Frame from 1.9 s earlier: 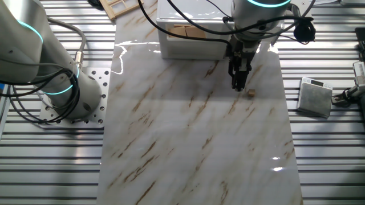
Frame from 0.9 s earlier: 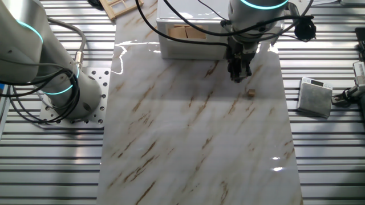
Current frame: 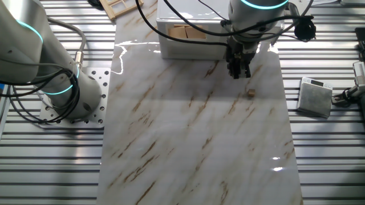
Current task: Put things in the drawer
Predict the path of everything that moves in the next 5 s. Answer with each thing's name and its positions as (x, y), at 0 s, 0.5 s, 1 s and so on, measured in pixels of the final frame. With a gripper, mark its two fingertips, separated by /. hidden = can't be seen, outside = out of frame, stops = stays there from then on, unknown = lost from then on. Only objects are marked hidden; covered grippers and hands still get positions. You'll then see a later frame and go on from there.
gripper: (232, 74)/(232, 74) (232, 74)/(232, 74) (232, 74)/(232, 74) (232, 74)/(232, 74) (232, 74)/(232, 74) (232, 74)/(232, 74) (232, 74)/(232, 74) (234, 80)/(234, 80) (254, 90)/(254, 90) (259, 92)/(259, 92) (260, 89)/(260, 89)

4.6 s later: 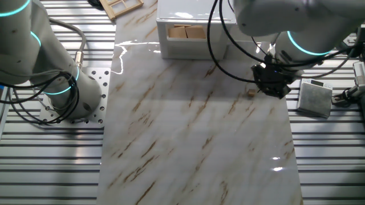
gripper: (259, 92)/(259, 92) (259, 88)/(259, 88) (259, 87)/(259, 87) (258, 87)/(258, 87) (258, 87)/(259, 88) (253, 84)/(262, 88) (247, 83)/(266, 91) (245, 86)/(266, 95) (244, 89)/(265, 98) (243, 91)/(260, 98) (244, 92)/(260, 98)

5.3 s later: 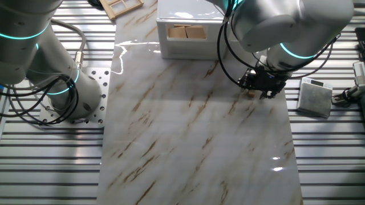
small wooden block: (251, 93) (251, 93) (252, 93) (254, 91) (254, 90) (254, 91) (258, 94) (258, 94) (258, 93) (258, 73) (259, 54)
gripper: (244, 92)/(260, 98) (244, 92)/(259, 98) (246, 93)/(256, 97) (249, 94)/(254, 96) (250, 91)/(255, 94) (250, 93)/(254, 96) (253, 95)/(258, 98) (253, 94)/(257, 98) (253, 94)/(257, 98) (251, 76)/(255, 80) (257, 52)/(261, 57)

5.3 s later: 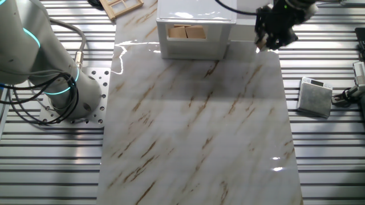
small wooden block: (261, 43) (261, 42) (261, 40) (261, 27) (261, 13) (260, 8) (256, 10) (254, 11) (252, 12) (249, 12) (245, 12)
gripper: (257, 44)/(260, 48) (257, 43)/(260, 47) (256, 43)/(260, 47) (257, 26)/(261, 30) (257, 12)/(260, 16) (257, 9)/(260, 13) (253, 12)/(256, 17) (254, 12)/(257, 16) (250, 13)/(252, 17) (241, 15)/(243, 19) (242, 13)/(244, 17)

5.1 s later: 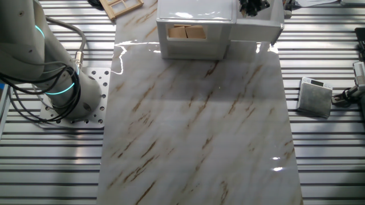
small wooden block: (244, 12) (244, 16) (244, 20) stops
gripper: (242, 13)/(244, 17) (241, 13)/(244, 17) (242, 14)/(244, 18) (241, 13)/(245, 19) (243, 8)/(247, 14) (249, 7)/(250, 8) stops

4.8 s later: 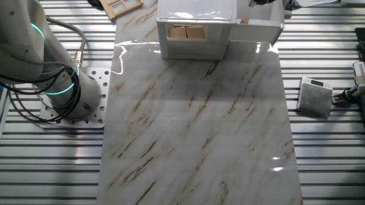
white drawer: (249, 19) (249, 19) (249, 19) (249, 19) (249, 19) (249, 19) (249, 19) (245, 19) (240, 19) (233, 19) (229, 19)
gripper: (250, 7)/(250, 7) (252, 7)/(252, 7) (271, 12)/(271, 12) (293, 17)/(293, 17) (296, 22)/(296, 22) (292, 24)/(292, 24) (287, 25)/(287, 25) (281, 23)/(281, 23) (276, 23)/(276, 23) (269, 23)/(269, 23) (262, 22)/(262, 22)

